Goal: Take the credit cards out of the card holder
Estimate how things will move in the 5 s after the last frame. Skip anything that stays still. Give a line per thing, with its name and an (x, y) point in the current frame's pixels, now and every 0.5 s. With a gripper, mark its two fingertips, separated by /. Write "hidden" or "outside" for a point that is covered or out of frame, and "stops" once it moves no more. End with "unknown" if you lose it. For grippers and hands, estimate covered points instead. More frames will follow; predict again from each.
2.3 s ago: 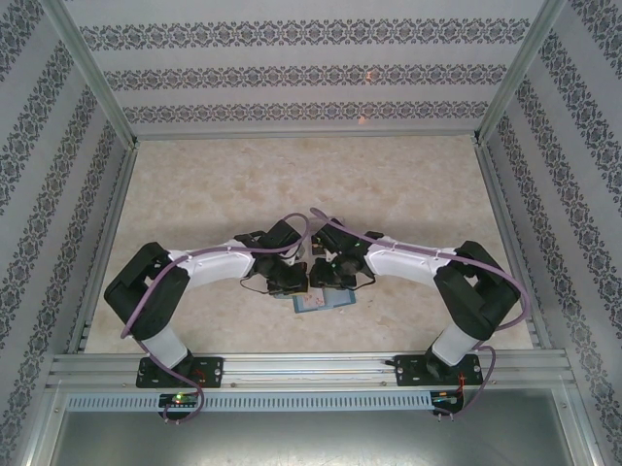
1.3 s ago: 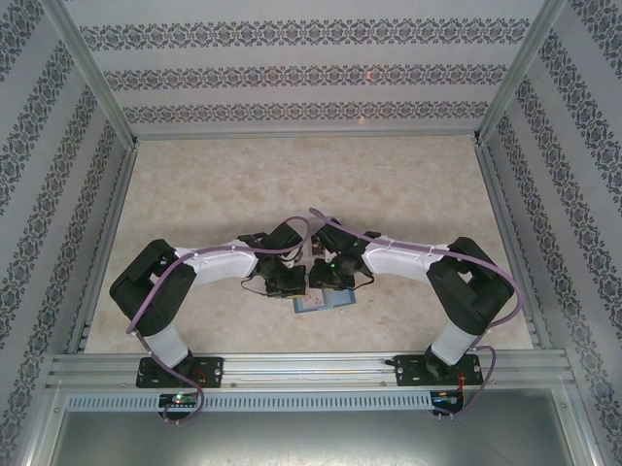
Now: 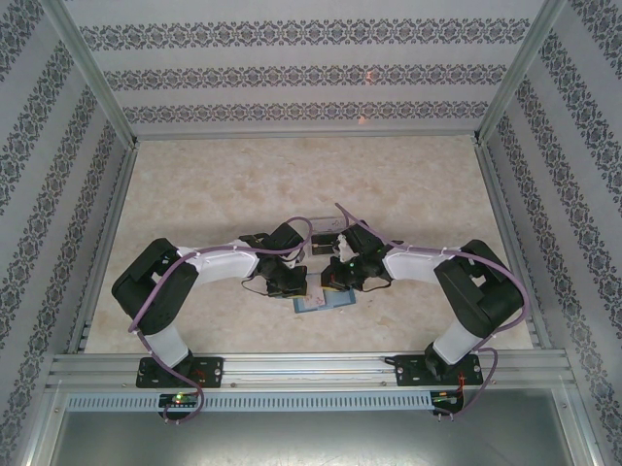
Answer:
pink patterned credit card: (314, 293) (327, 291) (330, 291) (328, 293) (328, 293) (335, 275) (339, 253) (329, 231) (327, 226) stops
robot's left gripper: (303, 296)/(303, 296) (303, 296)/(303, 296) (303, 296)/(303, 296) (303, 296)/(303, 296) (304, 296)/(304, 296) (298, 293)/(298, 293) (290, 295)/(290, 295) (280, 297)/(281, 296) stops
robot's right gripper: (321, 286)/(321, 286) (335, 282)/(336, 282) (333, 282)/(333, 282) (326, 283)/(331, 283) (329, 283)/(330, 283) (337, 264)/(338, 264) (344, 249)/(344, 249) (334, 231)/(334, 230) (329, 222)/(329, 222) (328, 221)/(328, 220) (326, 215)/(326, 215)

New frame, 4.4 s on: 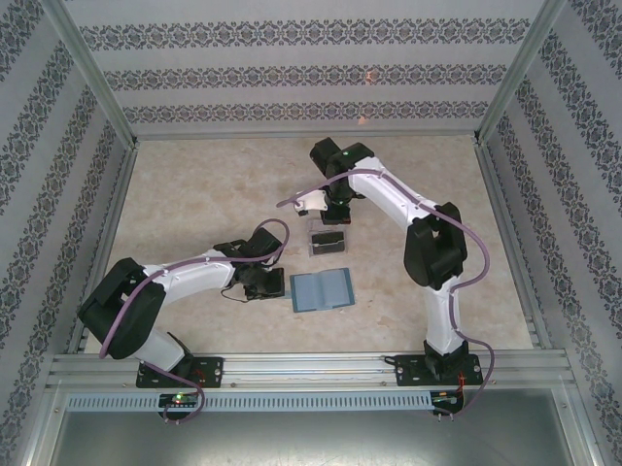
robot's left gripper: (279, 294)/(281, 294) (279, 294)/(281, 293) (279, 294)/(280, 294) (280, 294)/(281, 294) (282, 288)/(282, 288) (282, 293)/(282, 293) (283, 294)/(283, 294) (283, 294)/(283, 294) (271, 285)/(280, 283) (224, 253)/(256, 246) (181, 228)/(216, 223)
robot's right gripper: (328, 222)/(328, 221) (326, 216)/(326, 215) (327, 221)/(326, 221) (324, 217)/(323, 210) (313, 221)/(316, 218) (307, 268)/(311, 268) (300, 290)/(304, 290) (310, 291)/(315, 291) (319, 265)/(339, 264) (394, 231)/(428, 236) (410, 224)/(443, 227)

